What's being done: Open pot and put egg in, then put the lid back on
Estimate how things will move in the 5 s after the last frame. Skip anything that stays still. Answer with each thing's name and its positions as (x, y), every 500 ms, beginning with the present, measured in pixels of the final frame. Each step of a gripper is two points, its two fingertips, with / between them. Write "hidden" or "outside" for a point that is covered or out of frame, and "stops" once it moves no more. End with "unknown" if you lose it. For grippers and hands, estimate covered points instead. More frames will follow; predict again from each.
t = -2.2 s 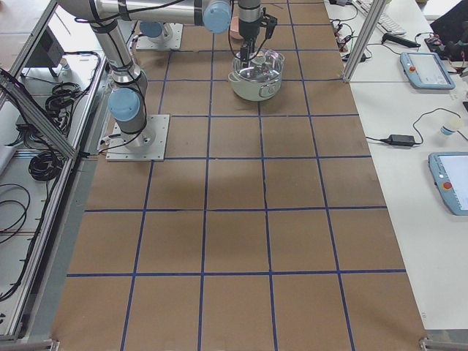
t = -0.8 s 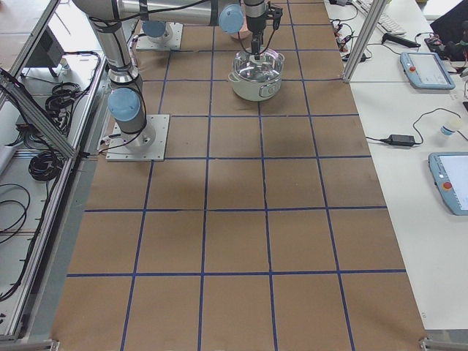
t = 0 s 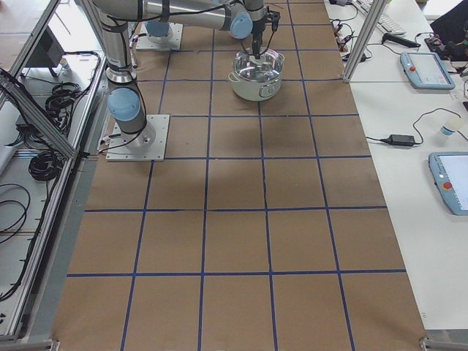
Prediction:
glass pot lid: (258, 64) (258, 64) (258, 64) (261, 65) (267, 66) (272, 67) (275, 73) (274, 78) (273, 83) (272, 86) (271, 88)
robot's left gripper: (238, 16)/(235, 24) (234, 20)/(231, 28) (236, 24)/(232, 31) (239, 25)/(233, 32) (240, 25)/(233, 33) (239, 26)/(232, 33) (238, 28)/(232, 35) (240, 27)/(233, 35) (240, 28)/(234, 35) stops
robot's right gripper: (260, 45)/(258, 58) (261, 48)/(260, 60) (259, 52)/(259, 62) (260, 53)/(260, 60) (265, 46)/(265, 53) (274, 51)/(273, 58) (276, 61)/(275, 69) (275, 66)/(275, 74) (275, 69)/(275, 78) (275, 73)/(275, 81) (274, 74)/(274, 83)

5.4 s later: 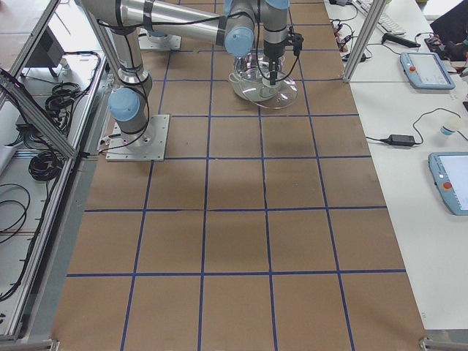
glass pot lid: (271, 90) (270, 90) (270, 90) (270, 90) (269, 90) (269, 90) (269, 91) (269, 91) (269, 91) (267, 78) (264, 62)
robot's left gripper: (240, 32)/(236, 38) (240, 34)/(237, 39) (240, 35)/(237, 38) (240, 35)/(238, 39) (243, 26)/(241, 30) (249, 20)/(248, 24) (256, 28)/(256, 33) (259, 43)/(260, 48) (261, 29)/(262, 38) outside outside
robot's right gripper: (273, 76)/(273, 84) (273, 76)/(273, 84) (272, 76)/(272, 84) (272, 76)/(272, 84) (272, 76)/(272, 84) (272, 76)/(272, 84) (272, 76)/(272, 85) (272, 77)/(272, 85) (272, 77)/(272, 85) (271, 68)/(271, 77) (266, 50)/(265, 58)

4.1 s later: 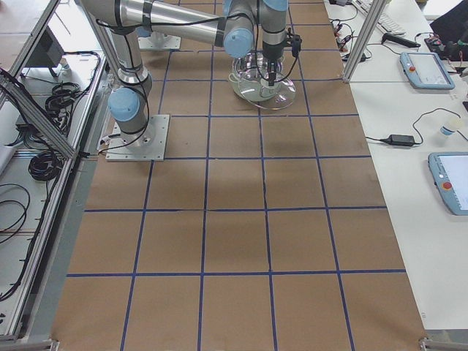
glass pot lid: (269, 91) (266, 73) (263, 59) (260, 54) (258, 55) (258, 58) (259, 59) (259, 61) stops
robot's left gripper: (261, 19)/(263, 27) outside outside stops
robot's right gripper: (272, 76)/(272, 84) (270, 63)/(270, 72) (264, 46)/(264, 54) (263, 41)/(262, 49) (260, 46)/(260, 54) (260, 49)/(260, 56) (260, 49)/(261, 57) (260, 51)/(260, 59) (260, 52)/(261, 60) (261, 49)/(262, 60) (272, 50)/(271, 65)

